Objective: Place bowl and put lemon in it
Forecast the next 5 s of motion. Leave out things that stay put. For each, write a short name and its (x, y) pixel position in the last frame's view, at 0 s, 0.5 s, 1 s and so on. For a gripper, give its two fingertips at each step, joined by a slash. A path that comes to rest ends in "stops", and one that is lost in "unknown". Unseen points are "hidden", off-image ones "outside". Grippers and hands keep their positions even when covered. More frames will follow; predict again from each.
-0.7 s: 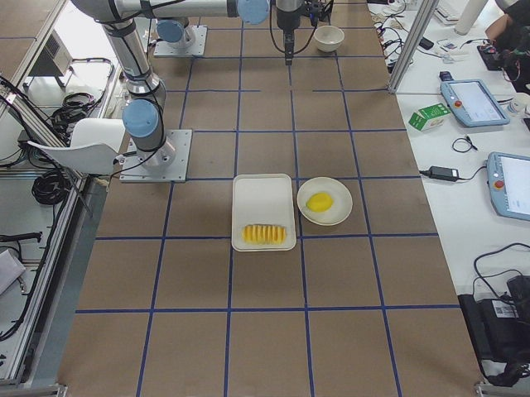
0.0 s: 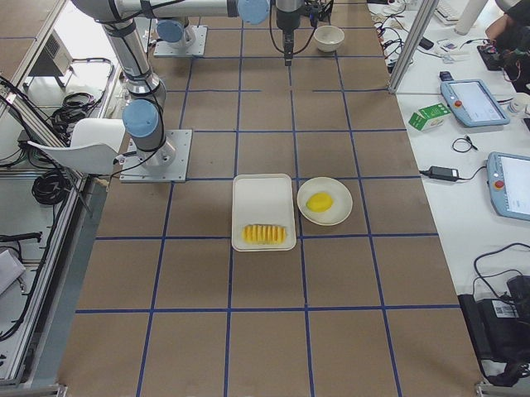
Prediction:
white bowl: (329, 38) (329, 38) (329, 38) (328, 39) (327, 40) (326, 41) (308, 58) (299, 70) (296, 78) stops
yellow lemon: (320, 202) (320, 202) (320, 202) (319, 202) (319, 203) (319, 203) (318, 191) (317, 157) (317, 114) (312, 82) (305, 72)
left gripper: (288, 65)/(288, 60) (302, 109)/(302, 102) (316, 153)/(316, 143) (323, 181)/(322, 169) (323, 195)/(322, 182) (324, 209)/(321, 195) (323, 200)/(320, 185) (320, 165)/(318, 151) (317, 121)/(316, 109) (311, 88)/(311, 77) (303, 79)/(304, 68)
right gripper: outside outside (329, 31)/(329, 26) (328, 32)/(328, 27) (326, 34)/(326, 30) (323, 37)/(323, 33) (306, 54)/(306, 50) (297, 62)/(297, 57) (295, 63)/(295, 58) outside outside

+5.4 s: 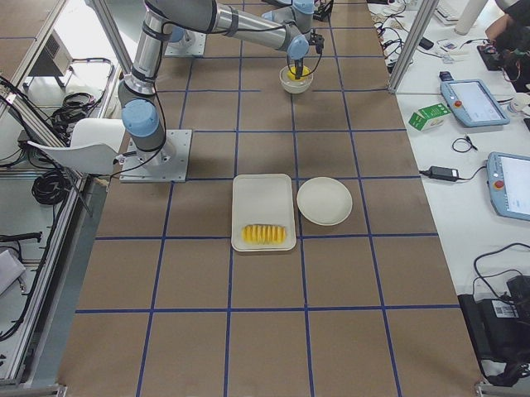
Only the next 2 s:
left gripper: (297, 79)/(298, 69) (296, 73)/(297, 63) (292, 67)/(292, 58) (285, 63)/(286, 55) (279, 58)/(279, 52)

